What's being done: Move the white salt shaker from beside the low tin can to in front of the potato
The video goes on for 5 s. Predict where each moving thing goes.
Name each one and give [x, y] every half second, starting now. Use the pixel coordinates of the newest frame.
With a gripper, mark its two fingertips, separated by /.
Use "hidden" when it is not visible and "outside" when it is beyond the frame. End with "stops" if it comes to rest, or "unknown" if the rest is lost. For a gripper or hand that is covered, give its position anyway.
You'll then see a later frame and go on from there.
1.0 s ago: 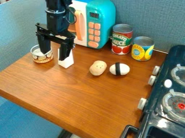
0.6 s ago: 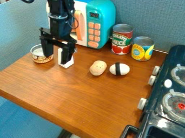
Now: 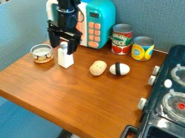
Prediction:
white salt shaker: [66, 56] [66, 56] [67, 55] [67, 55] [65, 54] [60, 57] [70, 75] [98, 90] [104, 92] [101, 92] [101, 92]
black robot gripper: [55, 47]/[70, 54] [56, 45]/[71, 51] [57, 45]/[72, 52] [59, 46]/[71, 52] [57, 46]/[67, 49] [51, 47]/[62, 51] [60, 66]/[71, 70] [89, 82]/[101, 87] [94, 85]/[110, 92] [78, 73]/[99, 77] [51, 54]/[72, 56]

